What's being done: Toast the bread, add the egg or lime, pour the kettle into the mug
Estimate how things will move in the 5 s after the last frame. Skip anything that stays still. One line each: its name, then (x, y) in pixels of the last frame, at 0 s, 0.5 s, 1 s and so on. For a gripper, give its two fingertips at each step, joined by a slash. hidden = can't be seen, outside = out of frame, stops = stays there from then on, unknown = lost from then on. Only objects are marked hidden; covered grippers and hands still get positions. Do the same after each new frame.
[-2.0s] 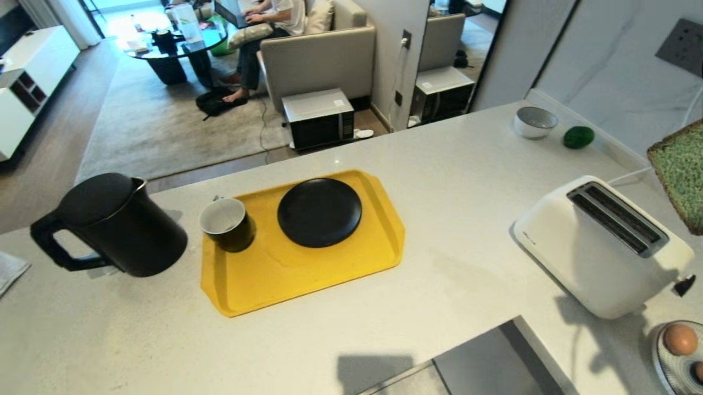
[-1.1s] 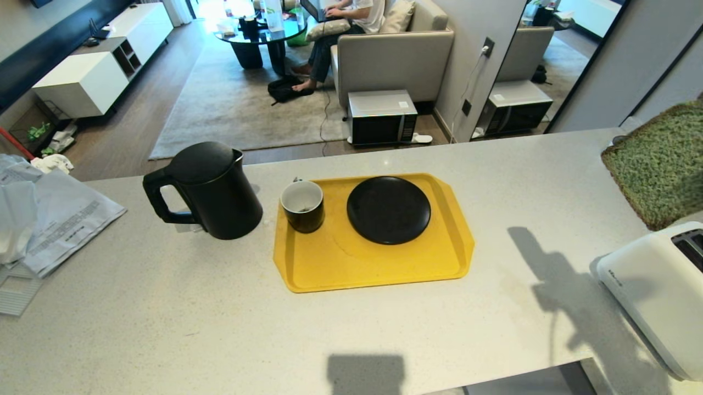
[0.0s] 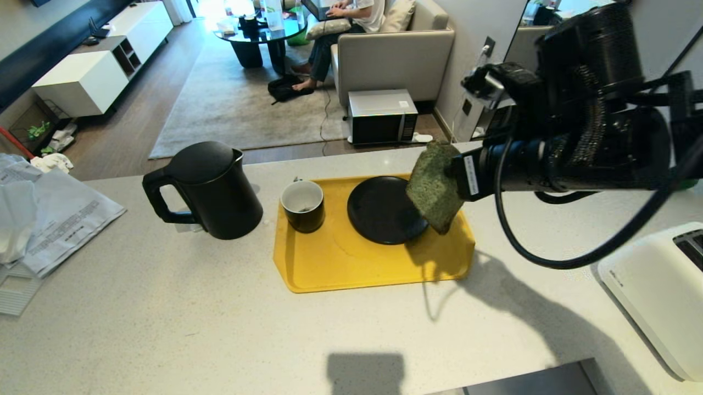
green bread slice: (437, 187) (408, 198) (379, 210) (366, 216) (378, 213) (388, 218) (394, 221) (400, 222) (396, 221) (392, 224) (389, 228)
robot's right gripper: (448, 167)/(450, 167) (403, 181)/(405, 180) (377, 195)/(379, 195) (365, 200)/(367, 199) (378, 196)/(380, 196) (399, 208)/(400, 207) (417, 211)/(419, 211) (420, 211)/(422, 211) (415, 208)/(417, 207) (410, 211)/(416, 209) (400, 216)/(427, 205)

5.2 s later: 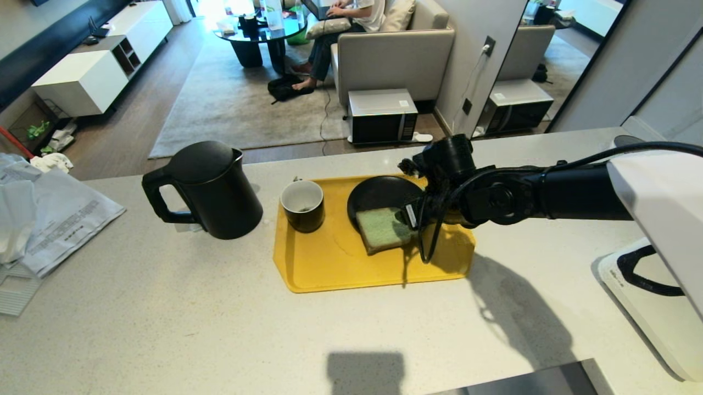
robot's right gripper: (399, 213)/(430, 199) (419, 182)/(463, 166) (511, 140)/(543, 133) outside outside outside outside outside stops

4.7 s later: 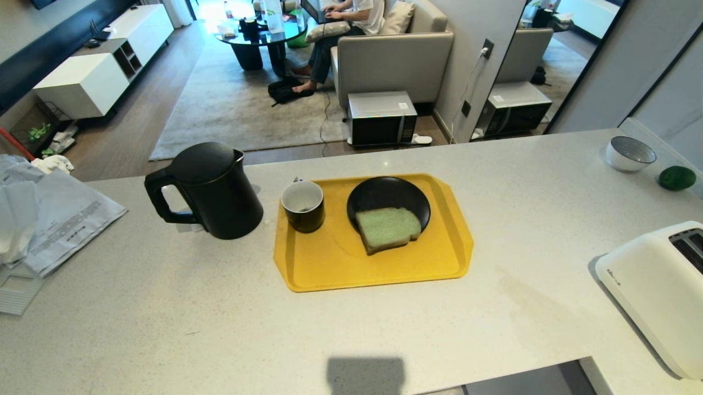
green bread slice: (388, 229) (388, 229) (313, 249) (233, 270) (162, 289) (154, 295) (148, 298) (148, 298) (136, 312) (114, 332) (110, 334)
brown egg: hidden hidden hidden hidden (536, 261) (528, 258) (523, 256) (523, 256) (523, 268) (520, 285) (516, 285)
brown egg: hidden hidden hidden hidden (539, 291) (532, 288) (527, 285) (527, 285) (527, 300) (524, 320) (521, 320)
brown egg: hidden hidden hidden hidden (503, 244) (496, 242) (491, 240) (491, 240) (491, 252) (486, 267) (482, 267)

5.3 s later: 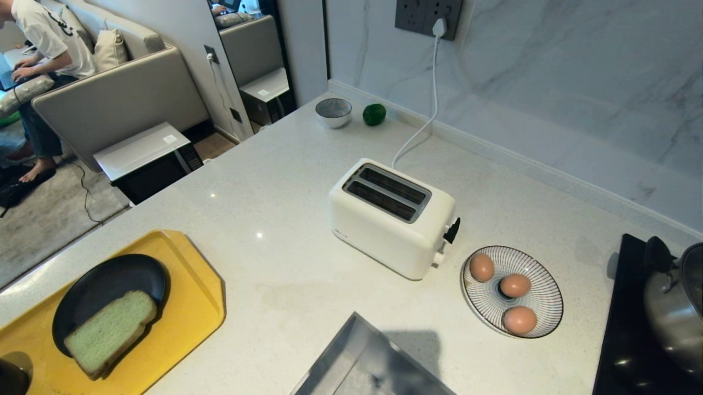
robot's right gripper: outside outside outside (686, 313)/(687, 313) (648, 285)/(649, 284) (640, 290)/(640, 289) (611, 270)/(611, 269) (598, 289)/(589, 261) (582, 299)/(571, 251) (569, 296)/(558, 245) (566, 295)/(551, 244)

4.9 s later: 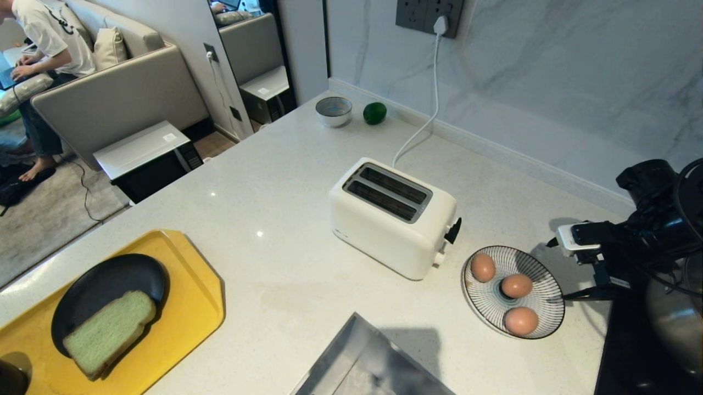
robot's right gripper: (567, 295)/(552, 244) (559, 299)/(542, 246) (545, 295)/(528, 243) (540, 302)/(523, 250) (533, 307)/(514, 254) (531, 310)/(512, 257) (529, 313)/(510, 261) (529, 314)/(510, 262) (527, 310)/(509, 263) (521, 294)/(513, 274) (521, 293)/(513, 272)

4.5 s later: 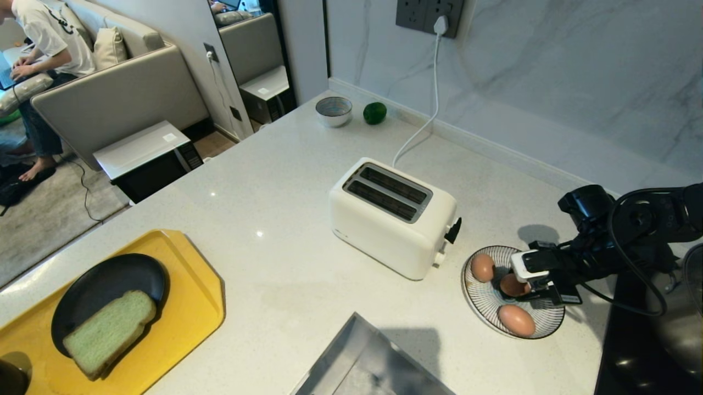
brown egg: (515, 285) (518, 281) (521, 277) (525, 273) (534, 265) (506, 280) (480, 292) stops
brown egg: (482, 267) (482, 267) (482, 267) (482, 267) (482, 267) (483, 267) (490, 265) (497, 263) (494, 264) (487, 267) (485, 267)
robot's right gripper: (521, 295)/(513, 274) (521, 293)/(513, 273) (526, 290)/(519, 269) (532, 283)/(525, 262) (541, 275)/(536, 253) (550, 262)/(550, 261) (557, 267)/(557, 267) (541, 274)/(541, 273) (524, 292)/(524, 280) (519, 311)/(519, 272) (508, 309)/(511, 264)

